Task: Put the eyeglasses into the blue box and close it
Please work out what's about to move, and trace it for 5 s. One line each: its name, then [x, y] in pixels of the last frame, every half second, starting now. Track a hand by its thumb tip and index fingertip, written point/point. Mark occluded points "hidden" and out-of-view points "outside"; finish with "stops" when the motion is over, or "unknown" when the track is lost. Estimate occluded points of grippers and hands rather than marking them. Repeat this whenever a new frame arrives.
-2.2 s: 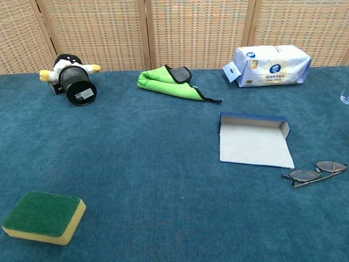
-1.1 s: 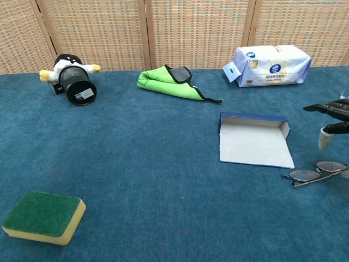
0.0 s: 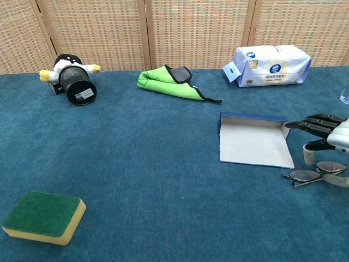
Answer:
eyeglasses: [316, 173] [316, 173] [314, 172] [316, 172] [310, 159] [298, 145] [281, 133] [262, 124] [258, 125] [258, 129] [257, 132]
right robot hand: [324, 177]/[310, 163] [321, 177]/[310, 166] [317, 175]/[310, 168] [318, 171]/[318, 166] [312, 159]/[312, 154] [300, 146]/[300, 141] [283, 134]/[283, 129] [263, 125]/[264, 119] [259, 127]/[260, 121] [261, 129]/[258, 122] [261, 132]/[253, 118]

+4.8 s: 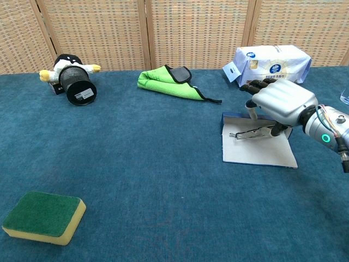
blue box: [257, 140] [257, 140] [257, 140] [257, 140] [257, 140] [257, 140] [257, 138] [257, 131] [256, 124] [256, 127] [254, 132]
right robot hand: [262, 130]/[254, 119] [261, 133]/[251, 117] [262, 127]/[237, 81] [261, 154]/[240, 122] [256, 166]/[236, 138] [258, 167]/[237, 140] [256, 165]/[238, 140] [254, 152]/[241, 133] [253, 139]/[248, 129] [255, 143]/[257, 137] [259, 142]/[260, 136]

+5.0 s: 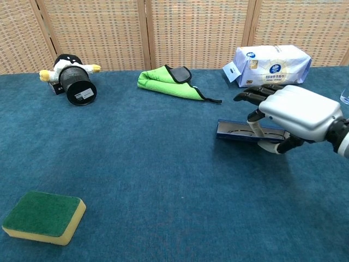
eyeglasses: [256, 134] [256, 152] [257, 151] [254, 147] [249, 138] hidden hidden hidden hidden hidden hidden
blue box: [254, 133] [258, 152] [261, 153] [257, 147] [251, 138] [249, 132] stops
right robot hand: [259, 142]/[260, 136] [272, 161]/[272, 154] [279, 165]/[279, 159] [272, 154]/[272, 147] [263, 143]/[263, 136] [258, 132]/[257, 123] [251, 123]/[233, 108] [250, 125]/[233, 110] [247, 126]/[232, 113] [248, 126]/[232, 108] [257, 132]/[231, 100]

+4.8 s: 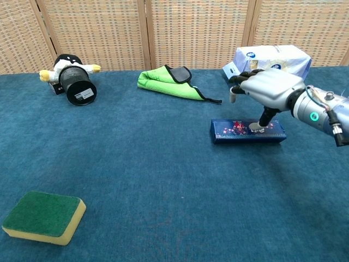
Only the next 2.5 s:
right robot hand: [250, 126]/[232, 102] [265, 138]/[230, 98] [269, 153]/[233, 117] [258, 147]/[238, 118] [257, 148]/[234, 117] [279, 124]/[249, 77]

